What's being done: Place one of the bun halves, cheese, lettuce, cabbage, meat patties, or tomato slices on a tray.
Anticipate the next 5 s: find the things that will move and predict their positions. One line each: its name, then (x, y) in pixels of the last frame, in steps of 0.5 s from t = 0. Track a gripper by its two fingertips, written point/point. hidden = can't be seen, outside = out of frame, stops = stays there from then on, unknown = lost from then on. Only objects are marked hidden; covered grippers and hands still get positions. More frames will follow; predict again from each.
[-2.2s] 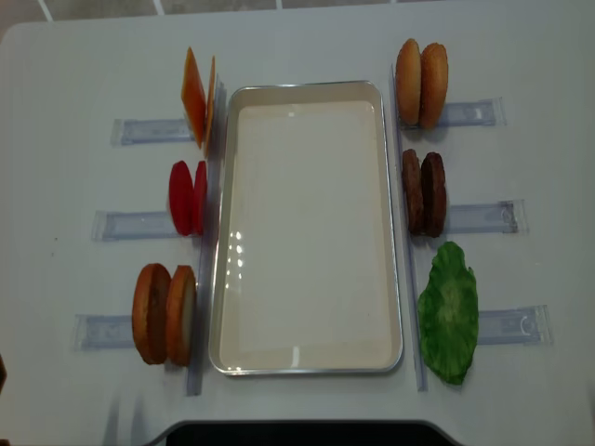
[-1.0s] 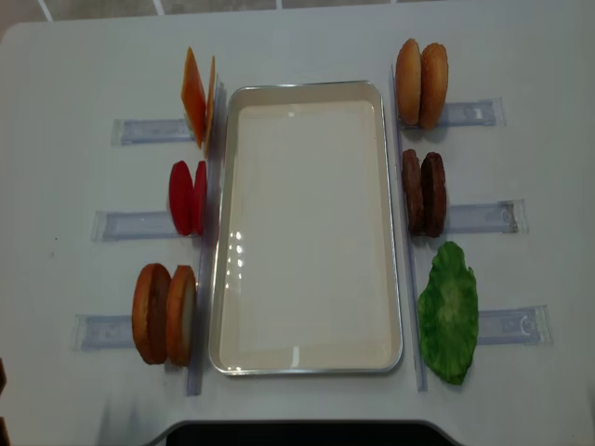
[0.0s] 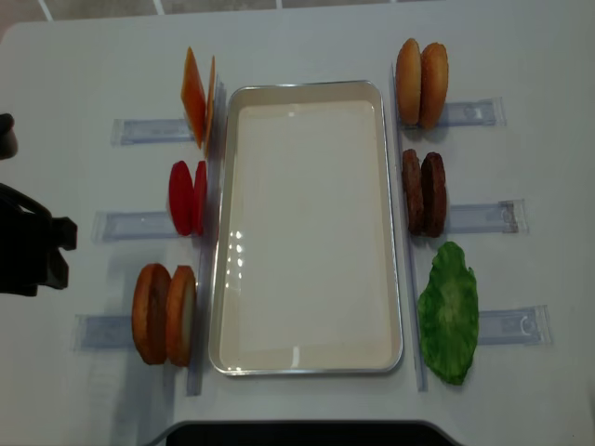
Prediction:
bun half with pale cut face: (181, 315) (181, 315) (181, 315) (181, 315) (181, 315) (181, 315) (181, 315) (179, 317) (180, 308) (189, 283) (213, 265)
robot's left gripper: (9, 281)/(42, 276) (33, 277)/(81, 265) (99, 285)/(147, 276) (149, 295)/(199, 290) (159, 302)/(208, 297) (169, 309)/(216, 307) (174, 310)/(215, 309) (181, 315)/(193, 315) (180, 305)/(193, 305) (190, 273)/(203, 273) (202, 267)/(215, 267)

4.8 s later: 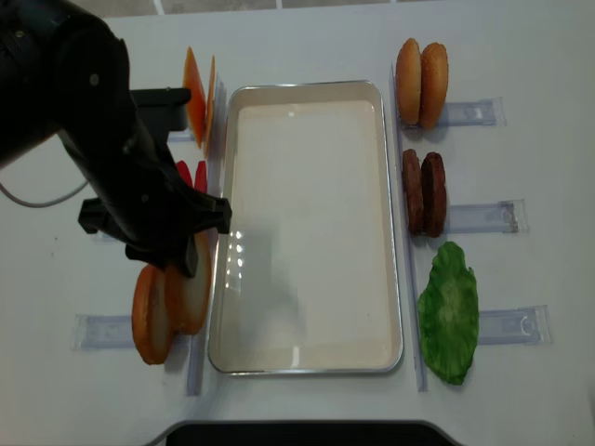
bun half with pale cut face: (188, 282) (250, 241) (297, 248) (295, 227) (303, 243) (310, 259) (313, 267) (312, 267) (310, 266) (308, 263) (305, 261)
robot's left gripper: (190, 274)/(203, 274) (270, 237)/(282, 236) (322, 248)/(331, 245) (318, 228)/(325, 223) (332, 249)/(338, 245) (339, 264)/(345, 260) (339, 265)/(345, 262) (337, 264)/(343, 261) (333, 263)/(339, 260) (332, 260)/(338, 257) (328, 259)/(334, 256)

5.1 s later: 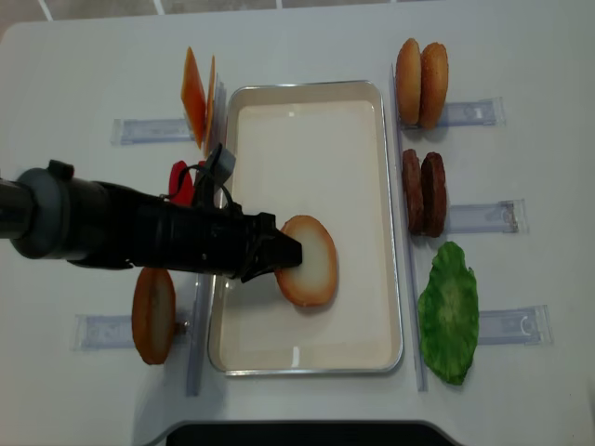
bun half with pale cut face: (305, 261) (304, 261) (302, 262) (301, 262) (300, 263) (297, 270) stops
robot's left gripper: (328, 259)/(335, 256) (319, 264)/(343, 250) (318, 258)/(344, 239) (318, 262)/(344, 243) (305, 258)/(334, 239) (287, 250)/(320, 234) (235, 227)/(275, 221) (103, 191)/(151, 194) outside/(24, 163) outside outside

